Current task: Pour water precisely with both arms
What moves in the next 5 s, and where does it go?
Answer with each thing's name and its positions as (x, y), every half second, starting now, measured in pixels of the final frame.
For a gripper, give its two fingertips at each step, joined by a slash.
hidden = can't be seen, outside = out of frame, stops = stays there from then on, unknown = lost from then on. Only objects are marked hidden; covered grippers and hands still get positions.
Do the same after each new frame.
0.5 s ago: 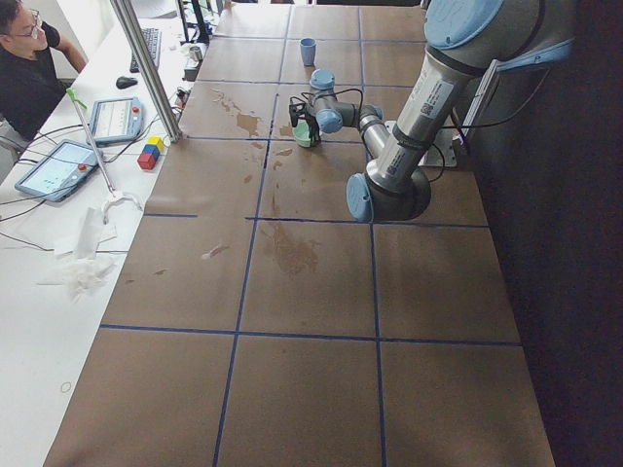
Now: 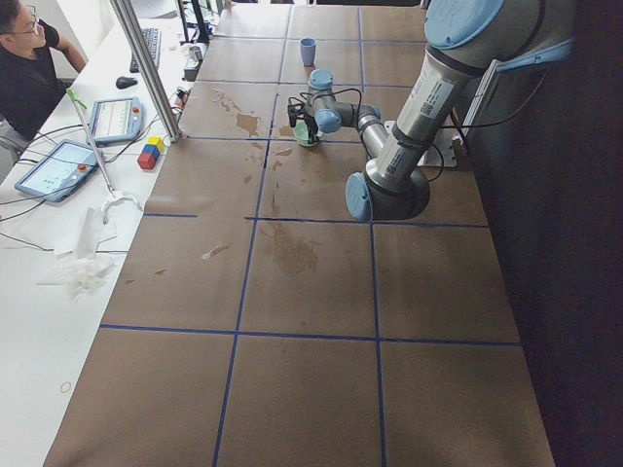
light green cup: (305, 133) (301, 138) (297, 142) (293, 160) (287, 186) (293, 218) (297, 241) hidden hidden hidden hidden
robot's left gripper: (311, 145)/(310, 142) (307, 145)/(307, 145) (304, 151)/(304, 151) (300, 168)/(300, 167) (295, 196)/(295, 195) (294, 232)/(294, 232) (296, 259)/(296, 258) (296, 273)/(297, 272) (297, 278)/(297, 278) (297, 282)/(298, 281) (293, 292)/(298, 270)

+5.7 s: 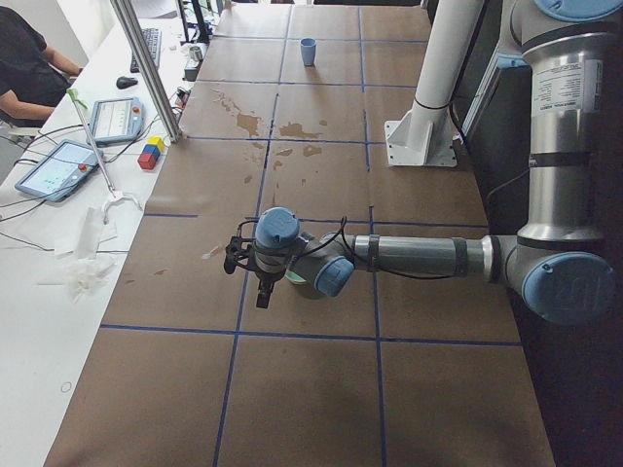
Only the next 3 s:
robot's left gripper: (263, 302)/(270, 271) (270, 315)/(280, 282) (290, 336)/(298, 301) (299, 332)/(307, 297) (302, 333)/(308, 298) (299, 325)/(306, 290) (300, 327)/(307, 292)

